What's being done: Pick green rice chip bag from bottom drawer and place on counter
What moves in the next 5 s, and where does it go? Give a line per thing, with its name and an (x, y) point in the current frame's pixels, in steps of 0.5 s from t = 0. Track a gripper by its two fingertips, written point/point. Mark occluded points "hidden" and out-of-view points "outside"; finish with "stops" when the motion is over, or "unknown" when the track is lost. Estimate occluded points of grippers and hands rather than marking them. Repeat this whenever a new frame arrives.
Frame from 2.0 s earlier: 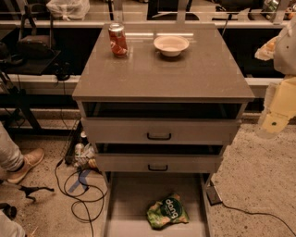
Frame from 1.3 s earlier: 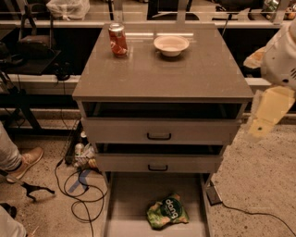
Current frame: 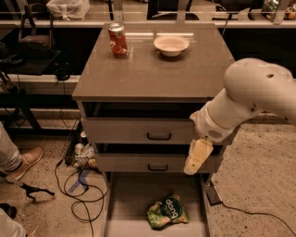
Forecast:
robot gripper: (189, 173)/(191, 118) (191, 198)/(199, 152) (187, 211)/(197, 168) (183, 219)/(193, 179) (182, 219)/(191, 180) (169, 221)/(177, 185) (160, 225)/(167, 190) (157, 228)/(164, 196) (157, 226)/(164, 198) (157, 224)/(164, 200) (157, 222)/(163, 202)

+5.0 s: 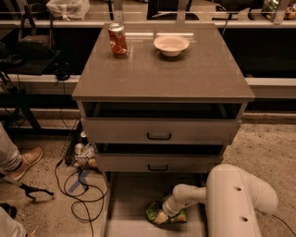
green rice chip bag: (166, 211) (176, 209) (187, 204) (196, 195) (205, 183) (233, 166) (243, 160) (250, 116) (256, 72) (230, 60) (203, 49)
robot gripper: (157, 222)/(163, 202) (170, 219)/(174, 200) (182, 216)/(187, 195) (194, 209)/(198, 187) (204, 200)/(208, 176) (230, 185)/(235, 159) (239, 180)/(244, 154) (242, 138)/(251, 110) (246, 97)/(258, 67) (223, 83)/(233, 53) (200, 69)/(209, 40)

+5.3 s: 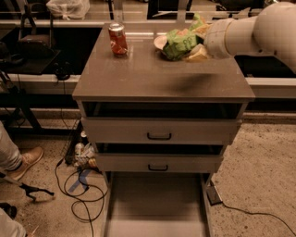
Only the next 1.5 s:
green rice chip bag: (186, 41) (182, 45) (177, 55) (174, 63)
white paper bowl: (171, 45) (171, 45) (169, 43) (166, 41)
robot gripper: (185, 59)/(193, 31) (177, 60)/(185, 32) (175, 69)/(186, 25) (175, 77)/(189, 19)

